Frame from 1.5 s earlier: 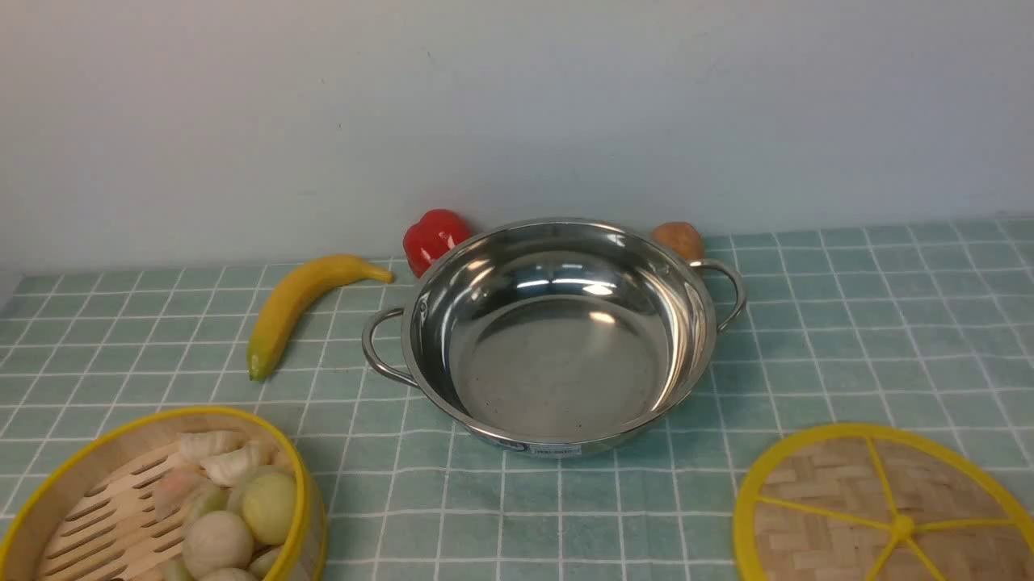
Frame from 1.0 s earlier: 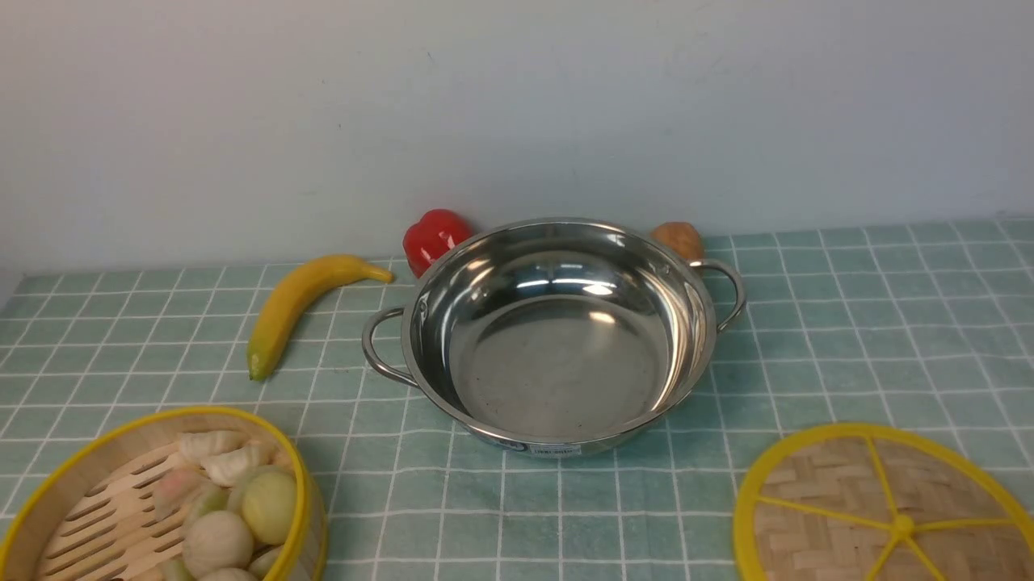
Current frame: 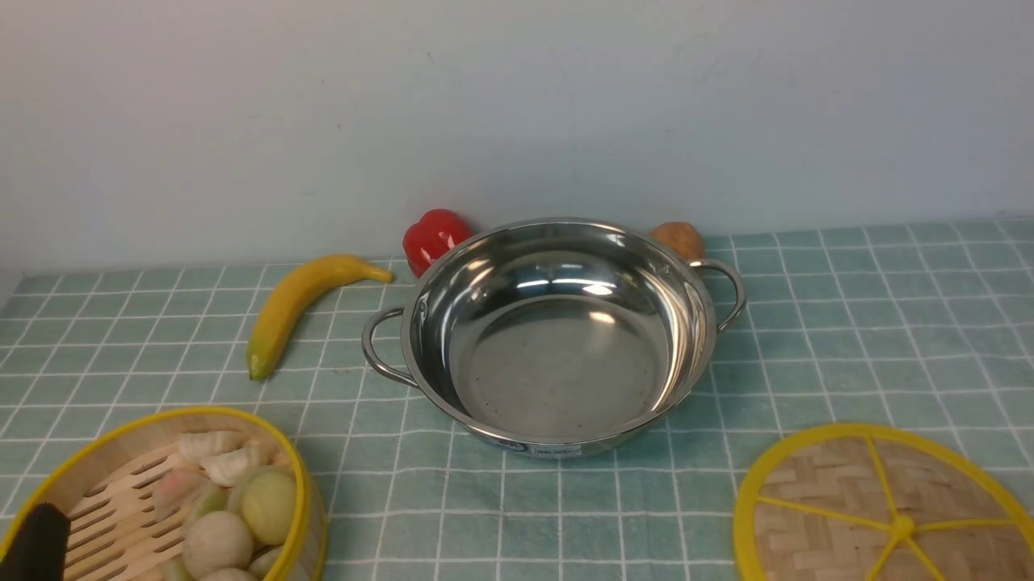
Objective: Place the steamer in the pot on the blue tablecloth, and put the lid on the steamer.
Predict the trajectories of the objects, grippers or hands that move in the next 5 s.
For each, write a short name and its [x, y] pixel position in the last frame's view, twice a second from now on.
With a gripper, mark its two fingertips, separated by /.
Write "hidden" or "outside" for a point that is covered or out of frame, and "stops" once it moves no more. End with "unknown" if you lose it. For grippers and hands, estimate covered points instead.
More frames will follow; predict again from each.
bamboo steamer with food: [160, 534] [160, 534] [160, 534] [160, 534] [160, 534] [160, 534] [160, 534] [160, 534] [154, 535] [145, 536] [136, 539]
robot's left gripper: outside/[58, 524] outside/[20, 502] outside outside [63, 574]/outside outside outside outside outside outside outside

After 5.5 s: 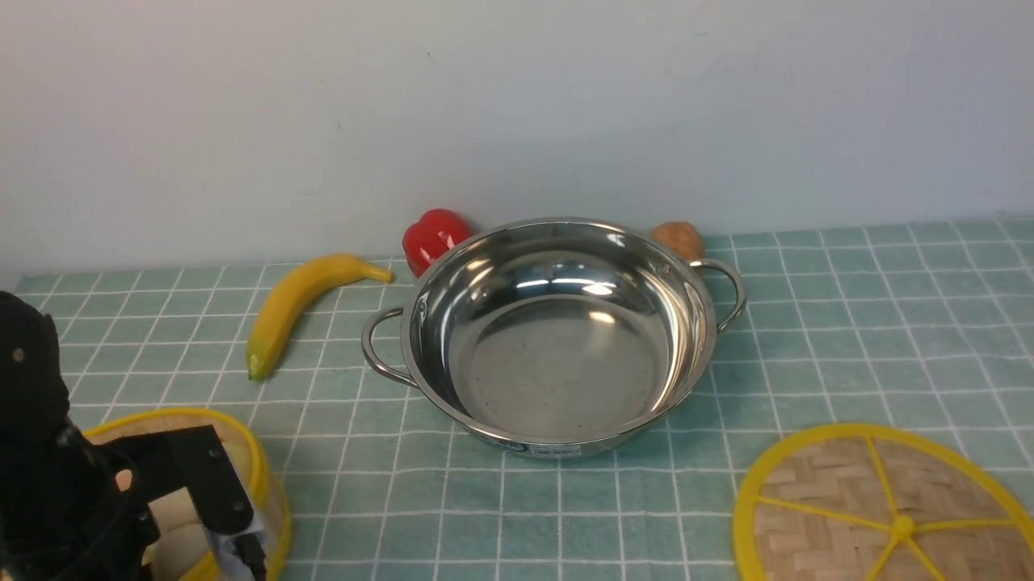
bamboo steamer with food: [120, 529] [152, 424] [309, 239] [494, 242] [517, 275] [539, 308] [557, 334] stops
robot's left gripper: outside [178, 500]/[180, 505] [325, 331]/[327, 337] [505, 309]/[506, 315] [534, 356]/[534, 362] [547, 389]/[547, 395] [558, 345]/[563, 394] [458, 54]/[488, 88] [449, 10]/[467, 25] [14, 109]/[56, 118] outside/[31, 554]

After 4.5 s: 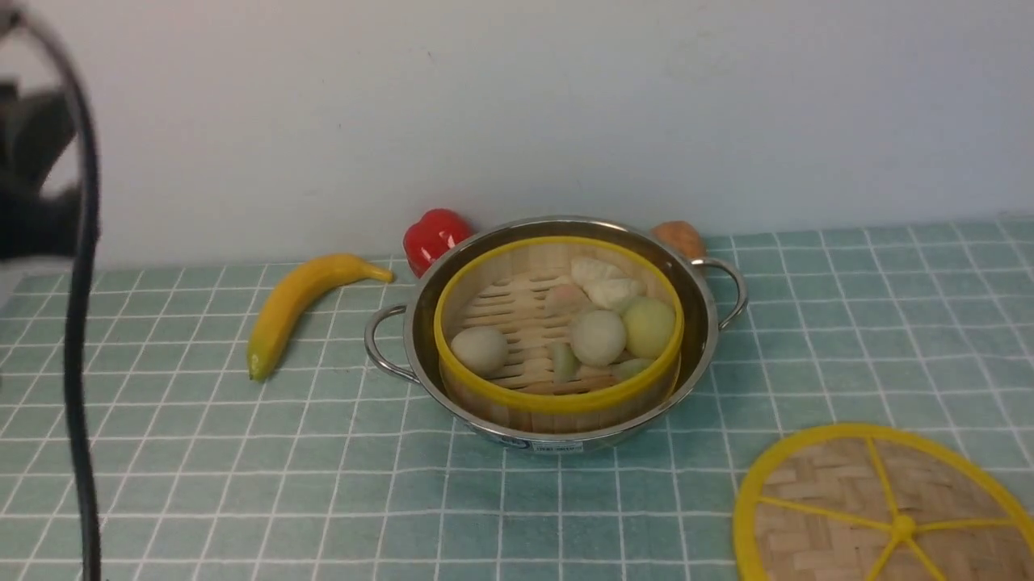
yellow-rimmed woven lid: [898, 531] [898, 531] [898, 531] [898, 531] [898, 531] [898, 531] [898, 531] [898, 531] [898, 531] [898, 531] [897, 494]
robot's left gripper: [14, 109]/[56, 118] outside/[31, 554] outside outside stops
robot's right gripper: outside outside outside outside outside outside outside outside [906, 501]/[932, 481] [903, 519]/[931, 504] [905, 545]/[924, 534]

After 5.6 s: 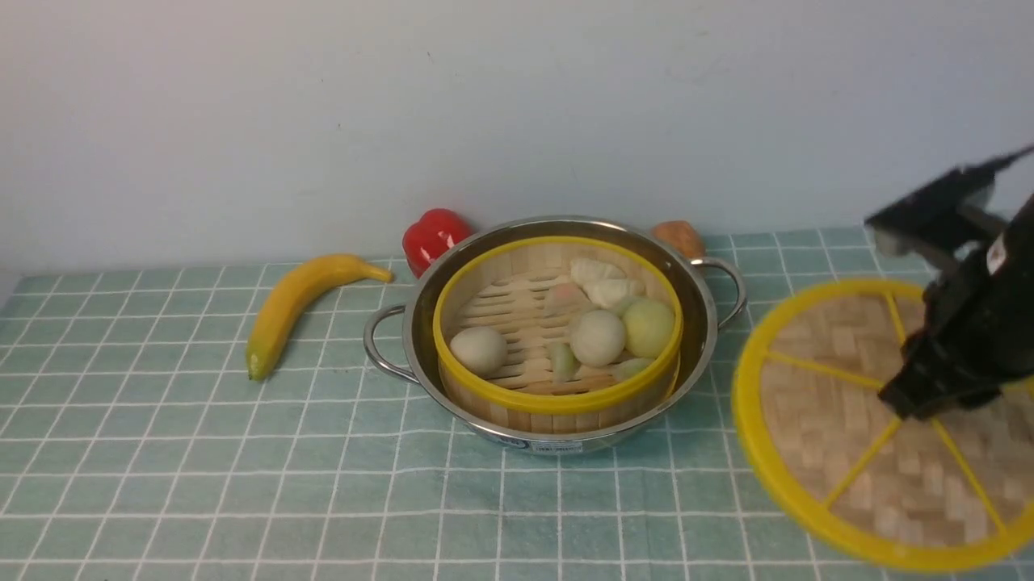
yellow-rimmed woven lid: [893, 424] [646, 282] [568, 274] [565, 278] [563, 295] [559, 306] stops
robot's right gripper: [923, 415]/[942, 404] [631, 243]/[642, 227] [594, 260]/[604, 246] [588, 254]/[598, 239] [576, 263]/[585, 248] [563, 282]/[570, 268] [560, 285]/[568, 270] [558, 253]/[593, 192] [645, 46]/[645, 46] [676, 54]/[677, 54] outside

